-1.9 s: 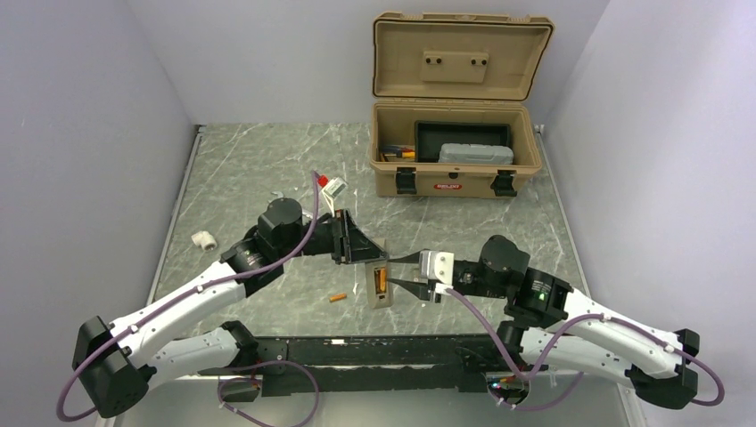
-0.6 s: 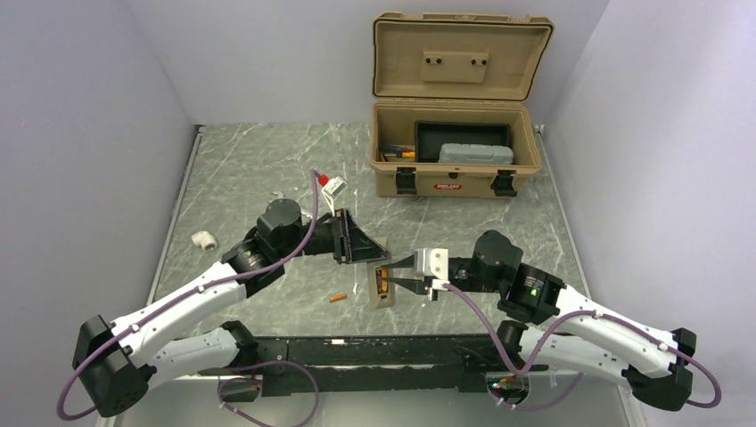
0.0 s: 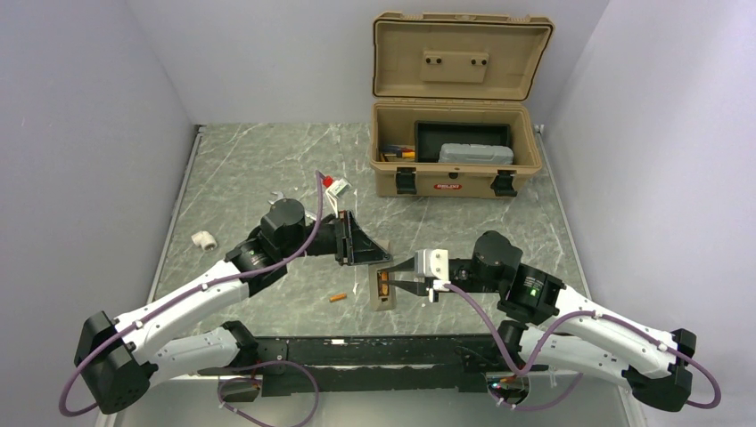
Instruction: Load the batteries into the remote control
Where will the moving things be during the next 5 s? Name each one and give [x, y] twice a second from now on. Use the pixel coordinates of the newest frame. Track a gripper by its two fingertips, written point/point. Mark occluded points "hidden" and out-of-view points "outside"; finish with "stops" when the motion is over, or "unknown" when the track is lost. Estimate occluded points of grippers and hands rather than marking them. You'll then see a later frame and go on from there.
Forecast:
beige remote control: [380, 276] [380, 277] [379, 278] [375, 263] [372, 251] [348, 241] [315, 234] [304, 239] [294, 244] stops
orange battery: [385, 284] [384, 286] [383, 288] [382, 287] [369, 304] [348, 307] [334, 307] stops
robot's left gripper: [388, 254]/[391, 255] [387, 256]/[389, 256] [387, 257]/[389, 257] [378, 249]/[381, 249] [378, 228]/[380, 228] [367, 229]/[371, 228] [306, 216]/[311, 213] [290, 224]/[294, 220] stops
robot's right gripper: [380, 281]/[380, 272] [381, 283]/[381, 275] [377, 284]/[377, 277] [378, 282]/[378, 276] [376, 307]/[376, 301] [377, 299]/[378, 289] [365, 305]/[369, 293] [348, 321]/[345, 304] [341, 321]/[335, 307] [334, 315]/[330, 304] [337, 320]/[334, 311]

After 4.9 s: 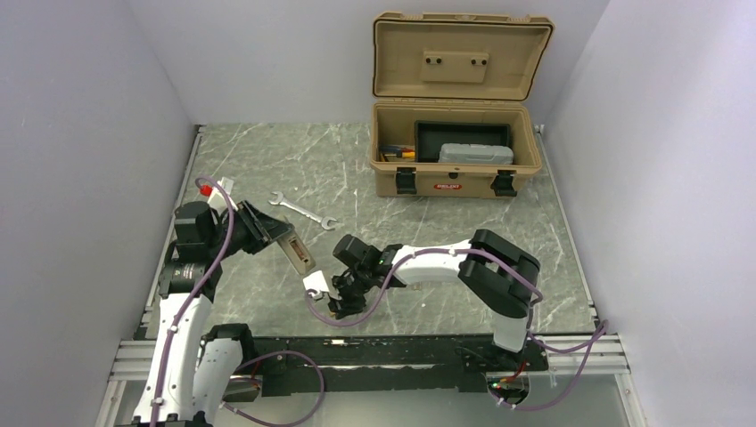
beige remote control: [294, 245] [294, 245] [299, 246] [325, 245] [345, 239] [359, 232] [367, 231] [374, 235] [378, 237] stops
orange battery: [335, 309] [339, 310] [352, 307] [368, 305] [373, 283] [374, 252] [378, 242] [383, 244] [387, 245] stops
robot's left gripper: [287, 229]/[291, 225] [286, 228]/[290, 225] [292, 230]/[296, 227] [322, 222]/[324, 223] [348, 214]/[350, 216] [358, 210]/[360, 209] [365, 209]/[367, 208] [372, 212]/[373, 211] [376, 216]/[377, 215] stops
robot's right gripper: [336, 319]/[333, 310] [336, 317]/[335, 314] [354, 314]/[354, 311] [370, 312]/[369, 309] [381, 256]/[381, 253] [367, 234]/[369, 232] [379, 241]/[382, 240] [380, 239]/[383, 238] stops

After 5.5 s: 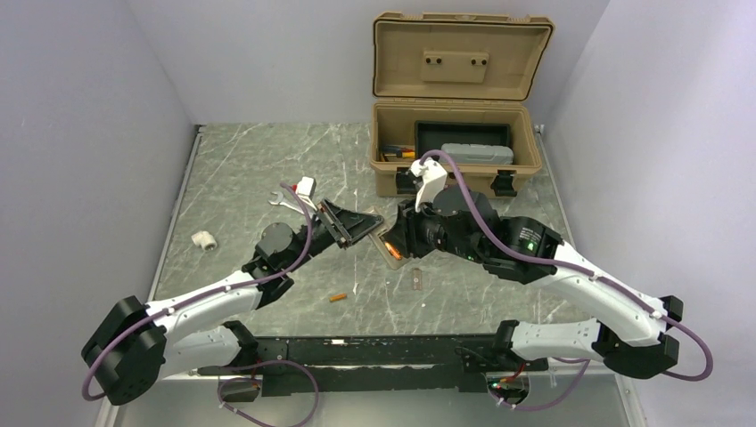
beige remote control: [385, 239] [386, 246] [385, 262] [379, 269] stops
orange battery: [392, 250] [393, 257] [390, 273] [385, 281] stops
robot's left gripper: [382, 219]/[382, 217] [384, 225]/[385, 222] [388, 240]/[388, 238] [384, 249]/[384, 247] stops
robot's right gripper: [386, 236]/[395, 231] [400, 260]/[405, 250] [404, 282]/[404, 264] [391, 283]/[387, 260] [395, 297]/[387, 276] [392, 302]/[382, 282] [389, 302]/[381, 283] [387, 299]/[380, 283] [385, 296]/[379, 283] [383, 293]/[379, 284] [380, 291]/[377, 282]

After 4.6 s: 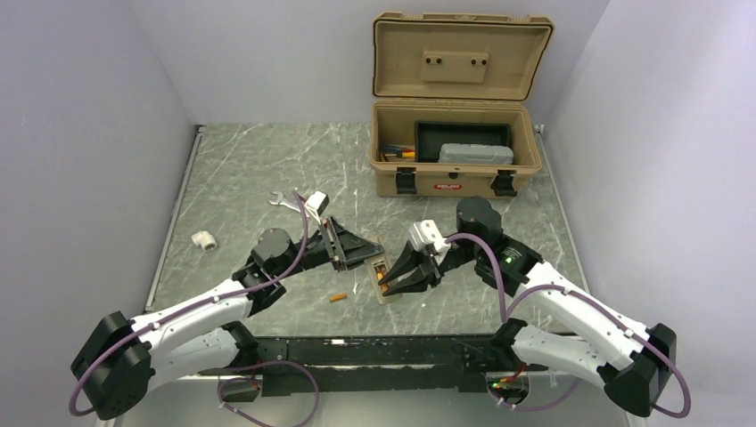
beige remote control: [379, 270] [380, 270] [380, 270] [380, 270] [381, 273] [383, 275] [385, 274] [387, 269] [380, 267] [371, 272] [363, 274]
orange battery: [383, 281] [382, 279] [382, 277] [382, 277] [384, 279] [386, 281] [387, 281] [389, 276] [384, 276] [375, 280] [367, 283]
robot's left gripper: [383, 250]/[383, 247] [383, 250]/[383, 247] [383, 250]/[383, 247] [383, 250]/[383, 248] [385, 253]/[385, 250] [386, 255]/[387, 253] [388, 253]/[388, 251] [390, 247]/[391, 246] [382, 247]/[384, 247] [373, 251]/[375, 250] [364, 253]/[366, 253]
robot's right gripper: [382, 293]/[379, 284] [380, 290]/[377, 282] [379, 289]/[376, 282] [379, 290]/[377, 283] [377, 288]/[375, 282] [376, 286]/[373, 280] [383, 286]/[379, 274] [395, 257]/[398, 241] [403, 214]/[417, 205] [470, 214]/[500, 218] [481, 216]/[509, 220]

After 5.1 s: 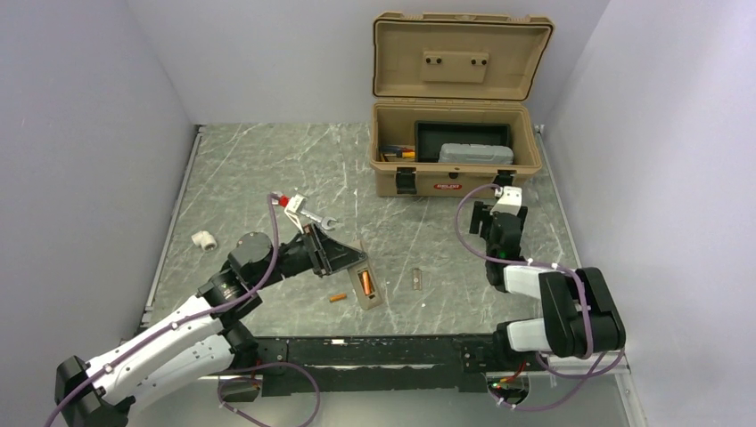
beige remote control: [361, 275] [361, 272] [370, 267] [372, 265] [372, 264] [371, 265] [370, 267] [371, 263] [373, 255] stops
orange battery: [366, 283] [365, 280] [373, 275] [375, 272] [376, 271] [375, 273] [374, 276] [374, 272] [376, 263] stops
robot's left gripper: [364, 253]/[366, 253] [363, 250]/[366, 251] [372, 247]/[375, 247] [373, 243]/[376, 243] [375, 242]/[378, 243] [374, 244]/[377, 245] [373, 246]/[375, 247] [371, 242]/[374, 243] [376, 234]/[380, 234] [373, 233]/[377, 233] [371, 231]/[375, 230]
robot's right gripper: [480, 213]/[507, 216] [481, 209]/[514, 213] [481, 209]/[513, 213] [481, 209]/[513, 213] [481, 209]/[513, 213] [481, 209]/[513, 213] [483, 208]/[516, 213] [469, 194]/[499, 205] [424, 226]/[434, 227] [385, 257]/[391, 257] [374, 258]/[380, 258]

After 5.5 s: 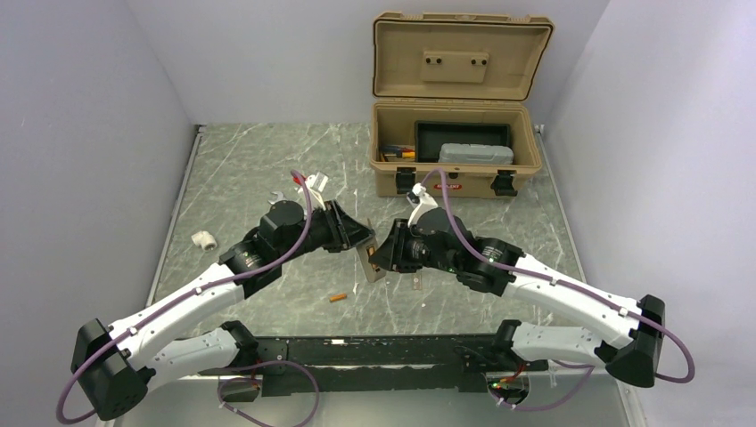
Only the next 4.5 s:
orange battery: [372, 257] [371, 256] [369, 257] [370, 258] [372, 259] [374, 261] [376, 263] [377, 267] stops
robot's left gripper: [368, 231]/[373, 231] [367, 230]/[372, 229] [364, 231]/[369, 231] [365, 232]/[371, 232] [368, 232]/[373, 231] [369, 236]/[373, 235] [374, 235]/[378, 235] [379, 239]/[382, 240] [383, 240]/[385, 243] [385, 240]/[387, 245]
robot's right gripper: [371, 257]/[376, 257] [372, 254]/[376, 255] [370, 255]/[372, 255] [373, 254]/[373, 254] [368, 258]/[374, 258] [369, 261]/[373, 261] [372, 254]/[374, 254] [400, 233]/[403, 233] [414, 232]/[417, 232] [414, 233]/[418, 233]

